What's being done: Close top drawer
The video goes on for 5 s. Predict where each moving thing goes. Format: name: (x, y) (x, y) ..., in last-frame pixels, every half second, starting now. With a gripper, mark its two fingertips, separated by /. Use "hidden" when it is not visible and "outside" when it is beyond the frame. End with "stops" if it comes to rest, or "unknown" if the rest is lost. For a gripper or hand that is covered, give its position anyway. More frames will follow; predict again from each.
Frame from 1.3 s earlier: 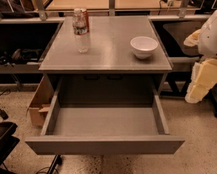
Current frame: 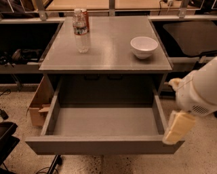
grey top drawer: (105, 118) (105, 118) (105, 118) (105, 118) (105, 118) (105, 116) (105, 111) (105, 108) (105, 105) (105, 101) (105, 97)
white gripper with yellow fingers: (168, 141)/(171, 83) (163, 153)/(165, 115) (158, 166)/(160, 148) (151, 173)/(152, 168) (137, 170)/(143, 154) (135, 157)/(141, 144) (136, 150)/(142, 138) (136, 147)/(142, 135) (136, 141)/(142, 130) (136, 134)/(142, 123) (136, 127)/(142, 116)

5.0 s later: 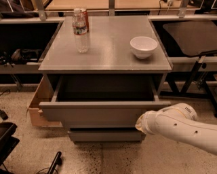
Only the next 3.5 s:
grey top drawer: (105, 97) (105, 92) (105, 90) (105, 88) stops
white gripper with yellow fingers: (136, 127)/(142, 116) (136, 116)/(141, 105) (134, 107)/(139, 97) (134, 105)/(140, 95) (134, 104)/(139, 94) (133, 115)/(138, 96) (140, 120)/(145, 102) (147, 122)/(153, 107)

